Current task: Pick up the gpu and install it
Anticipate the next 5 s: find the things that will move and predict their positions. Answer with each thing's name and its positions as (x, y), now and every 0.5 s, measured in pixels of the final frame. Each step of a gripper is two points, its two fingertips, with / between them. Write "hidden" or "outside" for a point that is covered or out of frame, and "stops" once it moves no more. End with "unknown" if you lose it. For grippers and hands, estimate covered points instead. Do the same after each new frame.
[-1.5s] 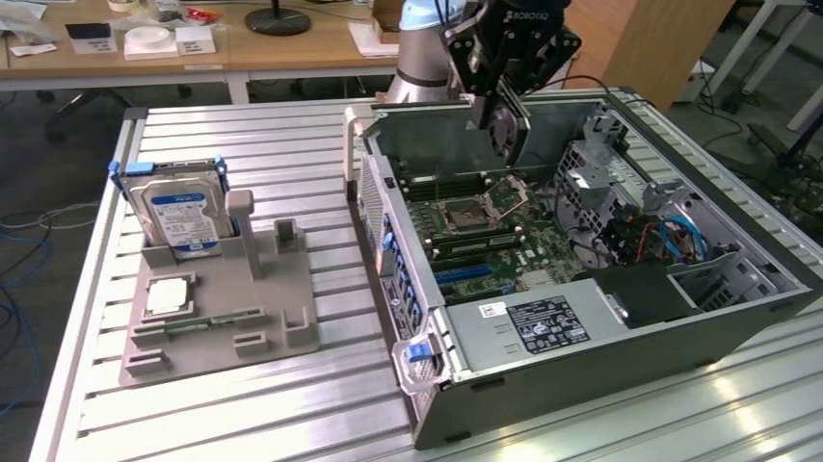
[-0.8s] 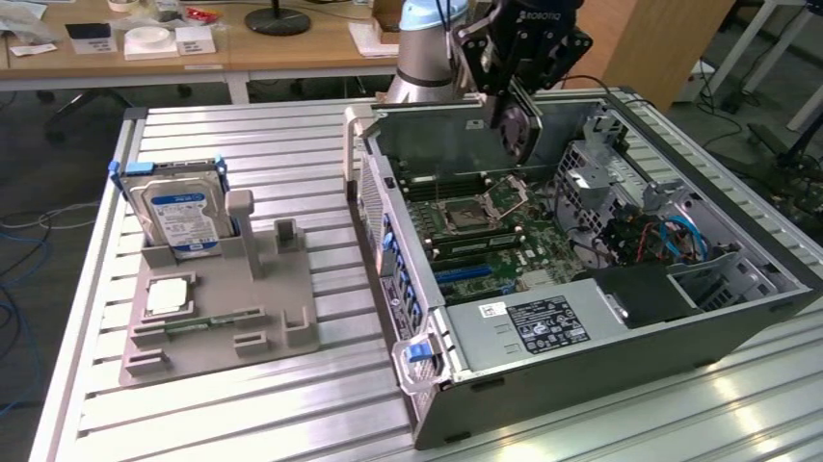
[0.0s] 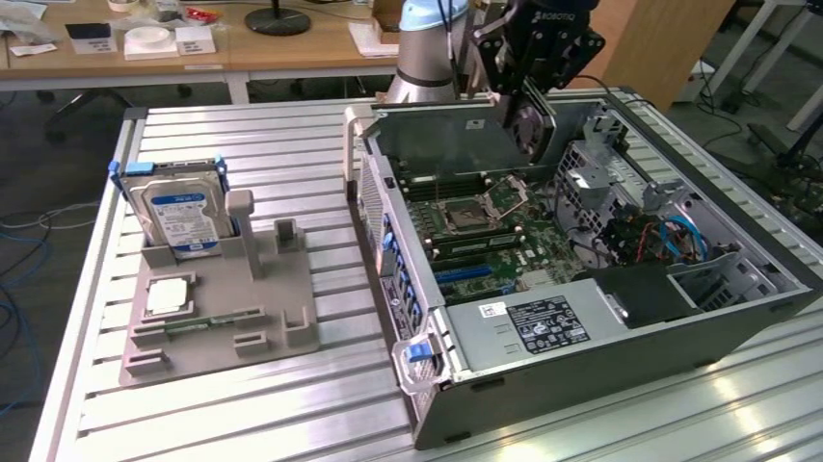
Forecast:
graphics card with black fan: (518, 100) (524, 100) (530, 99) stops
gripper: (519, 121)/(503, 122) (528, 121)/(513, 122) (536, 120)/(521, 121) stops

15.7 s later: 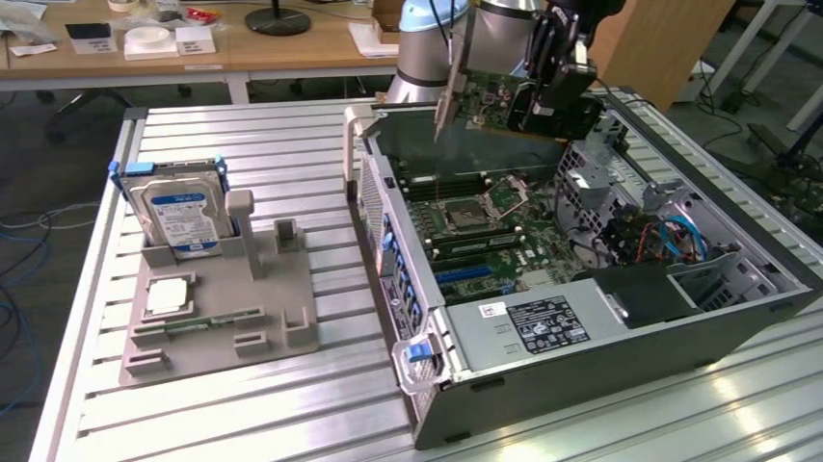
graphics card with black fan: (519, 107) (521, 108) (522, 110) (523, 112) (524, 114) (524, 116) (524, 119) (523, 122) (522, 125) (519, 127) (516, 128)
gripper: (526, 120)/(529, 130) (525, 120)/(529, 130) (525, 121)/(530, 131) (530, 121)/(536, 131) (534, 123)/(541, 133) (531, 129)/(538, 139) (529, 130)/(536, 141) (528, 133)/(535, 143) (527, 136)/(534, 146) (525, 138)/(533, 149) (522, 140)/(528, 150)

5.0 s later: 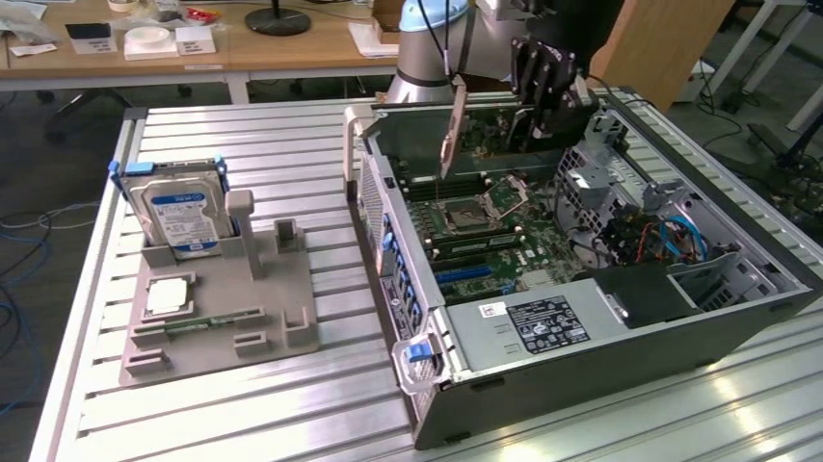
graphics card with black fan: (516, 128) (516, 129) (514, 133) (512, 137) (511, 139) (509, 143) (507, 148) (504, 152) (502, 156) (500, 160) (497, 164)
gripper: (522, 140)/(528, 150) (521, 140)/(528, 150) (520, 143)/(527, 154) (520, 147)/(526, 157) (519, 149)/(525, 160) (516, 153)/(522, 163) (513, 157)/(519, 168) (509, 160)/(515, 170) (508, 164)/(513, 175) (505, 168)/(511, 179) (503, 171)/(509, 182)

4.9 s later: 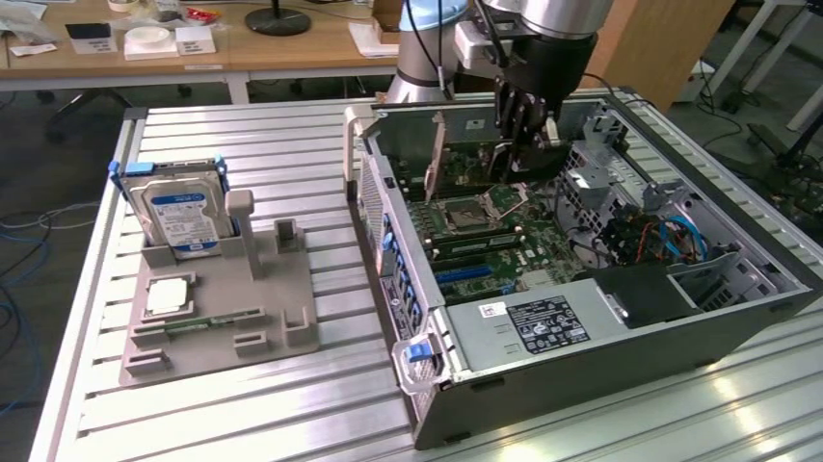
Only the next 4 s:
graphics card with black fan: (498, 163) (495, 167) (493, 171) (492, 175) (490, 177) (487, 180) (485, 182) stops
gripper: (504, 171)/(509, 181) (501, 174)/(506, 185) (500, 178)/(506, 189) (500, 182)/(506, 193) (498, 185)/(503, 196) (494, 187)/(500, 198) (492, 189)/(497, 200) stops

